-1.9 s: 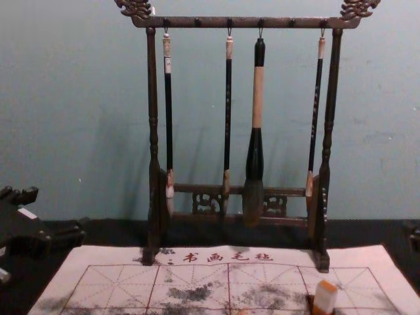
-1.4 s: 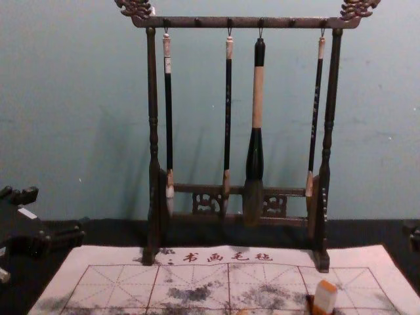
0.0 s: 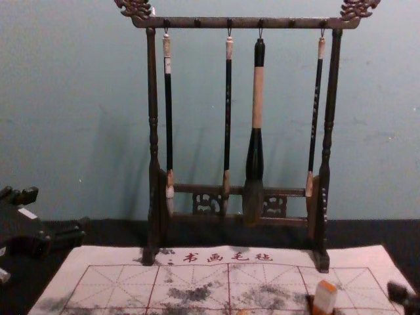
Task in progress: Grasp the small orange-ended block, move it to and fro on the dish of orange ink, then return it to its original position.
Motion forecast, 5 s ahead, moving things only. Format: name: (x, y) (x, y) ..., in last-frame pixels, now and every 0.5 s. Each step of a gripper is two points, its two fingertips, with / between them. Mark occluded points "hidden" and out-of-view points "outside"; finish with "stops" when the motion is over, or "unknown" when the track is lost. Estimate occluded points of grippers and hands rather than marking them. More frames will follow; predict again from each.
small orange-ended block: (323, 305) (323, 305) (323, 305) (323, 305) (323, 305) (323, 305) (323, 305) (327, 288) (329, 233) (285, 231) (250, 266)
robot's right gripper: (393, 288)/outside outside/(382, 279) (309, 310)/(351, 275) (298, 306)/(340, 274) (298, 307)/(339, 274) (302, 301)/(333, 277) (316, 293)/(325, 286) (320, 278)/(326, 274) (328, 208)/(334, 205) (273, 208)/(278, 204) (239, 253)/(243, 248)

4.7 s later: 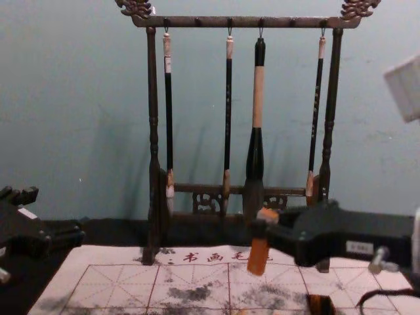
small orange-ended block: (262, 242) (243, 282) (237, 290) (231, 298) (230, 302) (234, 301) (240, 308) (236, 314) (220, 314) (218, 309) (232, 303)
robot's right gripper: (254, 225)/(258, 220) (235, 262)/(239, 258) (224, 281)/(228, 276) (220, 284)/(224, 279) (217, 287)/(221, 282) (224, 284)/(228, 278) (234, 287)/(238, 282) (226, 303)/(230, 297) (207, 307)/(211, 301) (206, 292)/(210, 287) (226, 285)/(230, 280)

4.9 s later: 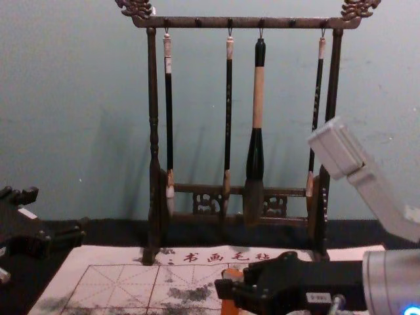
small orange-ended block: (230, 302) (241, 307) (235, 313) (220, 313) (225, 305) (241, 301) (248, 309) (238, 314) (220, 314) (225, 308) (236, 300)
robot's right gripper: (221, 286)/(225, 281) (236, 289)/(240, 283) (227, 307)/(231, 301) (207, 304)/(211, 299) (214, 285)/(218, 280) (232, 279)/(236, 274) (241, 292)/(245, 287) (228, 310)/(232, 304) (208, 306)/(212, 301) (214, 291)/(219, 286) (228, 285)/(232, 280)

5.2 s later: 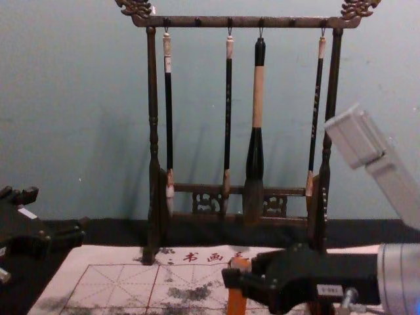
small orange-ended block: (238, 292) (271, 235) (320, 232) (335, 262) (334, 273) (331, 283) (327, 296) (327, 299) (326, 303) (323, 306) (319, 310)
robot's right gripper: (228, 274)/(233, 269) (262, 210)/(268, 206) (313, 212)/(319, 208) (326, 243)/(331, 238) (325, 253)/(331, 250) (322, 261)/(328, 258) (319, 277)/(325, 274) (319, 285)/(324, 281) (318, 285)/(325, 280) (305, 290)/(332, 272) (297, 295)/(340, 267)

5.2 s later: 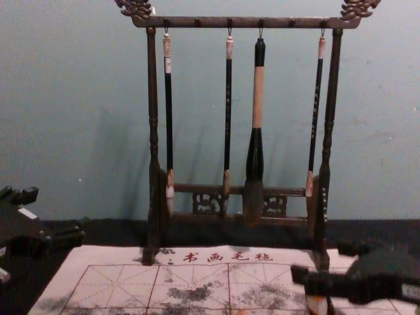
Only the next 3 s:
robot's right gripper: (297, 273)/(340, 246) (345, 194)/(395, 175) (364, 265)/(414, 244) stops

